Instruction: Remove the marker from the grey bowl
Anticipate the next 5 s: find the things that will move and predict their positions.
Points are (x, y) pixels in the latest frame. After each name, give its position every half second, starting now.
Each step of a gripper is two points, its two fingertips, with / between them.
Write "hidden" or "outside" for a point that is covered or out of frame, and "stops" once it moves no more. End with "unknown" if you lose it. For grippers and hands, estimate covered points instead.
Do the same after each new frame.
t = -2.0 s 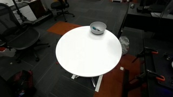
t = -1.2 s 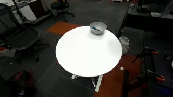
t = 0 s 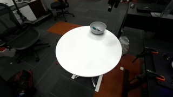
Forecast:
teal marker: (96, 29) (96, 29) (96, 29) (96, 29) (96, 29) (96, 29) (96, 29) (96, 29) (96, 29) (97, 29) (98, 25)
gripper: (115, 7)/(109, 11) (109, 12)/(103, 16) (106, 16)/(100, 20) (103, 19)/(97, 22) (102, 21)/(96, 25) (101, 23)/(95, 26) (100, 25)/(94, 29) (100, 26)/(94, 30) (99, 28)/(95, 30) (97, 29)/(96, 30) (96, 23)/(95, 24)

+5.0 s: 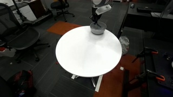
teal marker: (98, 25) (103, 21) (109, 24) (110, 28) (110, 32) (110, 34) (108, 36) (108, 37) (109, 38) (108, 38) (110, 38)
gripper: (96, 23)/(95, 24) (101, 20)/(99, 21) (108, 23)/(106, 23) (112, 28)/(110, 28) (111, 31)/(109, 31) (111, 34)/(109, 34) (109, 35)/(108, 35) (109, 35)/(106, 35) (113, 36)/(105, 36) (113, 34)/(104, 34) (115, 29)/(105, 29)

